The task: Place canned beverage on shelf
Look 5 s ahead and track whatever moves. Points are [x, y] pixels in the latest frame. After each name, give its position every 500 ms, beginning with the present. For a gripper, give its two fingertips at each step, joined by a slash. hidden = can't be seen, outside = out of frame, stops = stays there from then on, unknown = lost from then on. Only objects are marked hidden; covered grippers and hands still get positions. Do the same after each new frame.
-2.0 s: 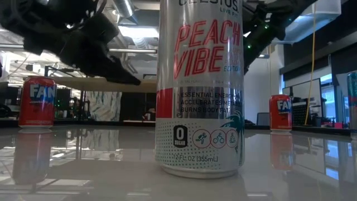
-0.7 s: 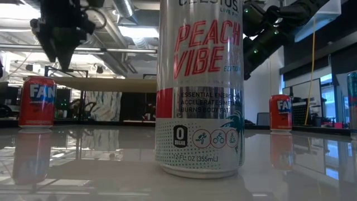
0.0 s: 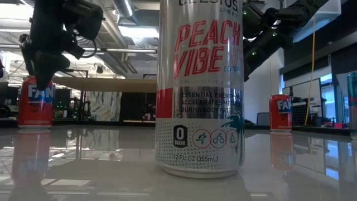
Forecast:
orange Fanta can: [36, 103] [40, 103] [51, 100] [85, 74] [119, 47] [136, 48] [141, 63] [145, 65] stops
robot's left gripper: [31, 78]/[39, 89] [39, 91]/[42, 99] [53, 93]/[52, 96] [86, 53]/[85, 48] [116, 35]/[117, 31] [134, 49]/[135, 47] [139, 66]/[140, 63] [144, 66]/[145, 64] [145, 66]/[146, 64] [145, 66]/[146, 64] [138, 64]/[138, 67]
robot's right gripper: [208, 90]/[212, 92] [207, 89]/[212, 91] [207, 88]/[211, 91] [207, 88]/[211, 91] [208, 89]/[212, 93] [209, 102]/[212, 104] [208, 100]/[207, 100] stops

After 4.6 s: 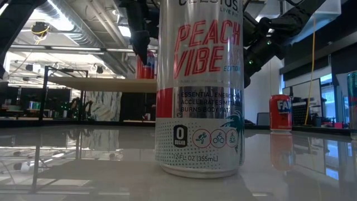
orange Fanta can: [281, 113] [281, 113] [281, 113] [281, 113] [281, 113] [281, 113] [281, 113] [281, 113] [281, 113] [280, 113] [272, 109]
robot's left gripper: [144, 66]/[145, 64] [138, 64]/[138, 67] [144, 65]/[143, 66] [144, 62]/[142, 63] [145, 33]/[145, 29] [132, 26]/[127, 15] [122, 59]/[116, 50] [126, 67]/[118, 59] stops
robot's right gripper: [206, 98]/[206, 98] [206, 98]/[206, 98] [206, 98]/[206, 98] [206, 98]/[206, 98] [212, 95]/[210, 96] [257, 55]/[257, 61] [268, 61]/[277, 60] [271, 87]/[285, 83] [272, 99]/[287, 98] [274, 104]/[287, 103] [272, 97]/[281, 99]

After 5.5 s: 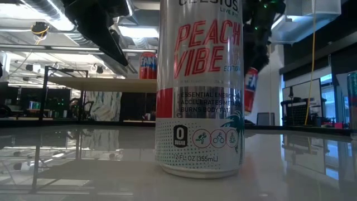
robot's left gripper: [127, 65]/[120, 57] [130, 63]/[124, 54] [131, 67]/[123, 59] [133, 69]/[126, 61] [142, 80]/[136, 75] [170, 99]/[165, 87] [194, 99]/[195, 91] [186, 102]/[194, 100] [177, 109]/[186, 110] [177, 95]/[181, 89] [183, 99]/[188, 94]
robot's right gripper: [241, 76]/[247, 81] [212, 72]/[216, 79] [202, 84]/[205, 89] [195, 81]/[197, 88] [217, 58]/[217, 66] [222, 99]/[227, 95] [204, 89]/[211, 89] [207, 92]/[213, 93] [210, 92]/[214, 97] [216, 96]/[221, 96] [204, 90]/[210, 90]

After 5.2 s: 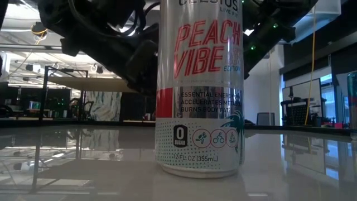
orange Fanta can: hidden hidden hidden hidden hidden hidden hidden hidden [154, 52] [151, 54] [147, 56]
robot's left gripper: [180, 101]/[186, 99] [168, 74]/[170, 65] [175, 47]/[177, 37] [178, 51]/[181, 37] [193, 72]/[197, 62] [192, 78]/[195, 70] [195, 90]/[197, 84] [191, 87]/[193, 84] [172, 56]/[174, 48] [143, 21]/[146, 11] [139, 22]/[144, 14]
robot's right gripper: [206, 91]/[211, 93] [226, 98]/[228, 100] [237, 102]/[239, 98] [236, 101]/[240, 96] [243, 91]/[246, 88] [245, 92]/[248, 89] [245, 96]/[248, 92] [246, 96]/[248, 92] [249, 67]/[251, 69] [249, 64]/[251, 67] [249, 64]/[250, 66]

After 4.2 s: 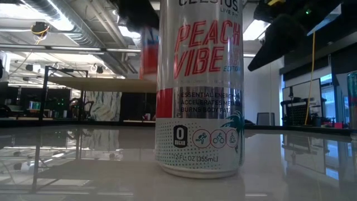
orange Fanta can: [154, 52] [150, 55] [146, 57] [142, 59] [144, 60] stops
robot's left gripper: [161, 38]/[162, 28] [138, 21]/[142, 13] [144, 33]/[147, 25] [146, 53]/[150, 47] [148, 53]/[151, 48] [148, 53]/[152, 47] [146, 50]/[151, 45] [150, 28]/[155, 17] [137, 48]/[138, 37] [135, 73]/[136, 66] [136, 72]/[138, 63]
robot's right gripper: [249, 64]/[251, 67] [249, 64]/[251, 67] [248, 64]/[251, 66] [249, 65]/[251, 66] [249, 65]/[251, 66] [249, 65]/[251, 66] [249, 65]/[251, 66] [244, 58]/[246, 63] [223, 63]/[230, 65] [202, 66]/[208, 71] [193, 77]/[200, 82]

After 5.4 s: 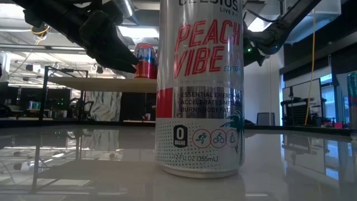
robot's left gripper: [136, 71]/[138, 63] [137, 71]/[138, 63] [137, 71]/[138, 63] [138, 70]/[140, 60] [138, 70]/[140, 59] [144, 77]/[146, 69] [155, 83]/[154, 72] [173, 80]/[164, 62] [170, 88]/[171, 76] [162, 96]/[162, 87] [152, 100]/[157, 97]
robot's right gripper: [192, 78]/[199, 82] [189, 86]/[195, 88] [196, 83]/[200, 85] [175, 56]/[179, 62] [162, 63]/[167, 69] [157, 57]/[165, 66] [196, 50]/[200, 56] [188, 74]/[196, 74] [182, 79]/[189, 81] [183, 83]/[189, 85] [187, 80]/[193, 81]

